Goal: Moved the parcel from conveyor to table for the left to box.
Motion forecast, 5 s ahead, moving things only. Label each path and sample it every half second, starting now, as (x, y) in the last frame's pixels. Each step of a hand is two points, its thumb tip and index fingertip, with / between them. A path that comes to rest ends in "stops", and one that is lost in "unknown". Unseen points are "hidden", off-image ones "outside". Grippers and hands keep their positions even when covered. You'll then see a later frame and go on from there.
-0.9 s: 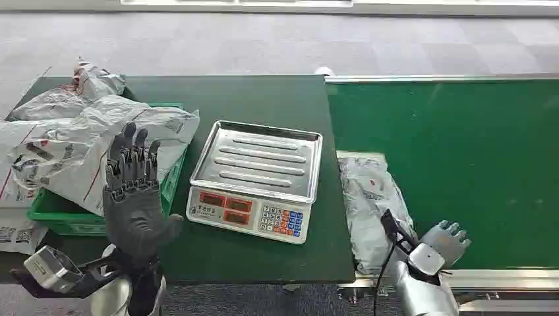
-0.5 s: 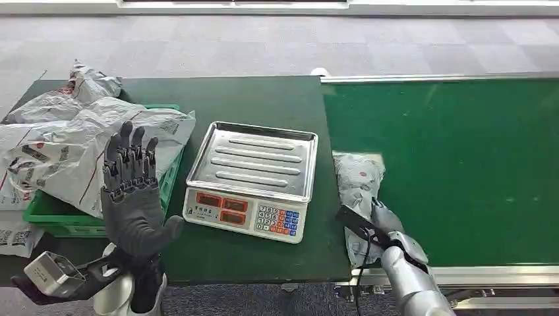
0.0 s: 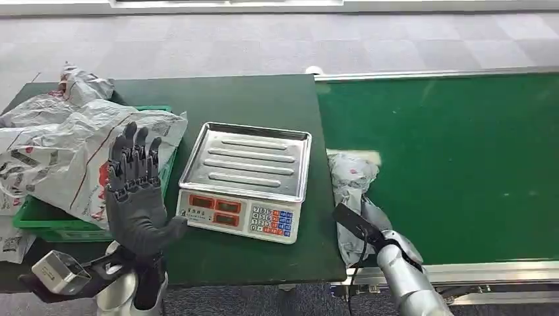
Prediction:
crumpled grey plastic parcel with red print: (357, 210) (355, 210) (352, 210) (406, 165) (405, 134) (324, 146) (276, 161) (246, 169) stops
left robot hand: (183, 221)/(158, 140) (184, 220)/(160, 138) (186, 218)/(161, 137) (186, 214)/(159, 137) (189, 211)/(163, 133) (198, 211)/(175, 129) (204, 211)/(182, 130) (206, 211)/(185, 133) (208, 212)/(186, 135) (216, 209)/(189, 135) (224, 181)/(225, 126)
right robot hand: (349, 206)/(363, 195) (348, 204)/(358, 192) (347, 201)/(353, 190) (404, 161)/(430, 149) (399, 125)/(435, 106) (309, 124)/(332, 95) (266, 143)/(277, 113) (244, 144)/(262, 101) (252, 131)/(279, 84) (271, 127)/(303, 74) outside

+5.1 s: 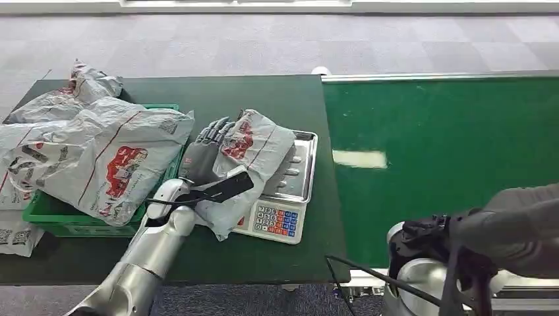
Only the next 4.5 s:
crumpled grey plastic parcel with red print: (242, 169) (246, 171) (247, 175) (225, 140) (179, 120) (123, 124) (79, 131) (83, 144) stops
left robot hand: (225, 175)/(234, 123) (236, 175)/(247, 134) (244, 176)/(250, 154) (225, 143)/(223, 125) (179, 122)/(169, 103) (124, 122)/(108, 104) (79, 128)/(51, 108) (68, 152)/(13, 123) (48, 150)/(1, 133) outside

